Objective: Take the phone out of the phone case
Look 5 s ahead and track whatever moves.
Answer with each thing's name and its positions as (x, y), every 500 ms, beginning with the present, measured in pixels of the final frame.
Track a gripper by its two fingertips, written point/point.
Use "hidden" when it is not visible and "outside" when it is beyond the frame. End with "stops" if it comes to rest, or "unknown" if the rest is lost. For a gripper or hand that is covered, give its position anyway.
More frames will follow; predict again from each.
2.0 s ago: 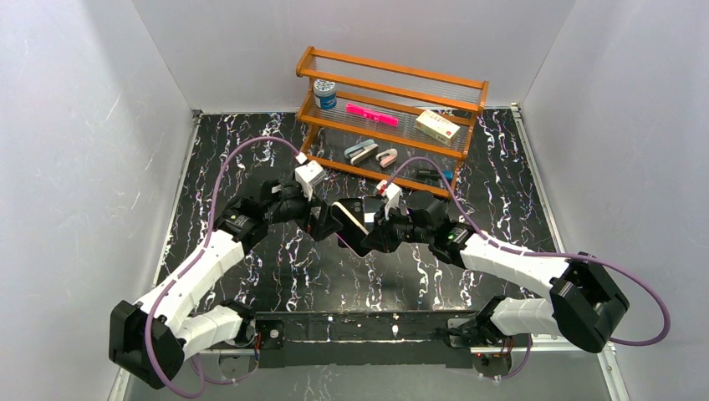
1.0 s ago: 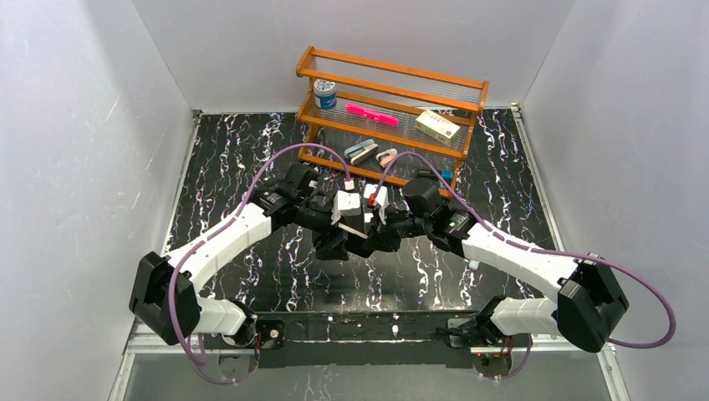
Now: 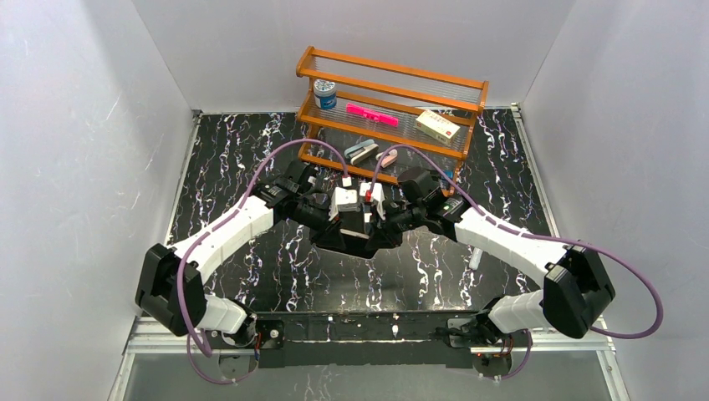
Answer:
black-screened phone: (347, 241) (342, 220) (335, 195) (340, 191) (344, 196) (345, 207) (342, 213) (341, 212) (334, 198) stops
pale pink phone case: (347, 241) (342, 220) (335, 195) (340, 191) (344, 196) (345, 207) (342, 213) (341, 212) (334, 198) stops
robot's left gripper: (347, 245)/(347, 247) (342, 224)/(343, 225) (332, 197)/(333, 197) (341, 196)/(342, 195) (343, 197)/(344, 197) (336, 185)/(341, 186) (347, 194)/(348, 194) (340, 189)/(341, 189) (329, 176)/(330, 176) stops
robot's right gripper: (363, 247)/(363, 244) (366, 238)/(373, 214) (360, 215)/(367, 204) (351, 199)/(353, 197) (351, 193)/(351, 193) (355, 204)/(355, 204) (351, 207)/(351, 207) (353, 211)/(352, 209) (358, 227)/(357, 222) stops

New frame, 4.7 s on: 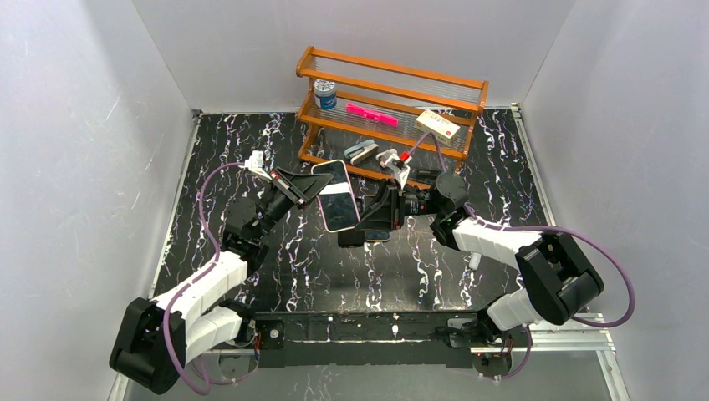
black-screened phone: (336, 195) (336, 194) (336, 194) (336, 191) (333, 188) (331, 187) (330, 184) (328, 182) (328, 182) (329, 184) (332, 188)
pale pink phone case: (336, 195) (336, 194) (336, 194) (336, 191) (333, 188) (331, 187) (330, 184) (328, 182) (328, 182) (329, 184) (332, 188)
robot's left gripper: (332, 175)/(332, 174) (336, 178)/(336, 177) (335, 174)/(335, 173) (338, 172)/(339, 171) (327, 171)/(327, 170) (322, 166)/(322, 165) (319, 166)/(318, 164) (317, 165)/(316, 164) (316, 164)/(315, 163) (319, 167)/(318, 165) (321, 170)/(321, 168)
robot's right gripper: (354, 226)/(353, 223) (355, 230)/(354, 228) (353, 226)/(352, 223) (349, 222)/(349, 220) (355, 216)/(355, 214) (341, 224)/(346, 218) (332, 220)/(336, 214) (333, 215)/(336, 210) (333, 213)/(333, 213) (337, 213)/(337, 213) (341, 218)/(347, 208)

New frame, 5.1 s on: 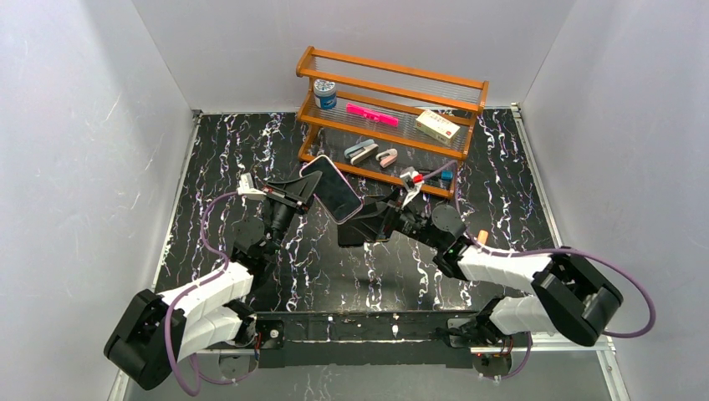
black-screened phone: (332, 189) (332, 191) (331, 191) (330, 191) (330, 191) (329, 191) (332, 195) (338, 198) (349, 187) stops
pale pink phone case: (332, 189) (332, 191) (331, 191) (330, 191) (330, 191) (329, 191) (332, 195) (338, 198) (349, 187) stops
robot's left gripper: (320, 172)/(320, 171) (319, 172)/(318, 171) (321, 174)/(321, 173) (319, 171)/(319, 170) (320, 172)/(320, 171) (320, 172)/(320, 171) (326, 175)/(326, 174) (333, 179)/(333, 179) (324, 190)/(327, 193) (332, 203)/(337, 207) (336, 205)/(342, 209)
robot's right gripper: (347, 219)/(356, 208) (360, 217)/(368, 206) (356, 211)/(360, 206) (355, 208)/(357, 205) (356, 210)/(359, 205) (353, 212)/(355, 208) (347, 214)/(349, 211) (344, 207)/(344, 207) (357, 195)/(357, 195) stops

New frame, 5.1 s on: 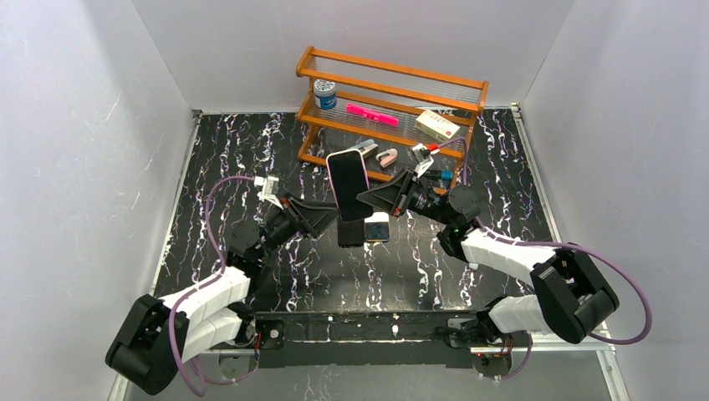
black-screened phone: (350, 185) (350, 184) (354, 189) (354, 217) (382, 212) (405, 217) stops
pale pink phone case: (350, 185) (350, 184) (354, 188) (346, 180) (330, 191) (325, 221) stops
robot's left gripper: (337, 204)/(342, 209) (345, 197)/(346, 197) (345, 198)/(346, 198) (335, 187)/(336, 186) (320, 200)/(322, 199) (315, 227)/(317, 226) (314, 230)/(316, 230) (314, 229)/(316, 228) (307, 227)/(325, 220) (296, 229)/(323, 219) (237, 191)/(270, 180)
robot's right gripper: (357, 195)/(357, 195) (357, 195)/(357, 195) (360, 202)/(360, 202) (358, 233)/(358, 233) (388, 219)/(388, 219) (408, 221)/(408, 222) (403, 221)/(404, 221) (401, 223)/(406, 225) (393, 217)/(410, 221) (399, 218)/(421, 223) (437, 189)/(466, 193)

